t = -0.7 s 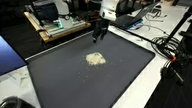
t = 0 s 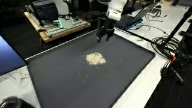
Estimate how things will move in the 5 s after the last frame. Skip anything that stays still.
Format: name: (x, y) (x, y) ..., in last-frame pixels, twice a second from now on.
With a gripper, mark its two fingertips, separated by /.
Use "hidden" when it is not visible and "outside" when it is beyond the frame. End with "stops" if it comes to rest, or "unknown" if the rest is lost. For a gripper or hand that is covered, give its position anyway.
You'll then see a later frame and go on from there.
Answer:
gripper: (99, 42)/(106, 42) (101, 44)/(109, 45) (100, 47)/(109, 46) (93, 49)/(102, 47) (85, 49)/(94, 45) (90, 48)/(97, 42) (78, 50)/(87, 42) (73, 50)/(83, 41) (83, 53)/(92, 42) (90, 58)/(97, 47) (98, 55)/(104, 45)

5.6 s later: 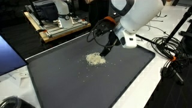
gripper: (100, 55)/(106, 47) (102, 53)/(108, 47) (106, 51)/(112, 48) (106, 55)/(114, 53) (106, 51)/(114, 52) (102, 46)/(110, 48) (101, 46)/(110, 47) (96, 45)/(105, 44) (89, 42)/(97, 39) stops

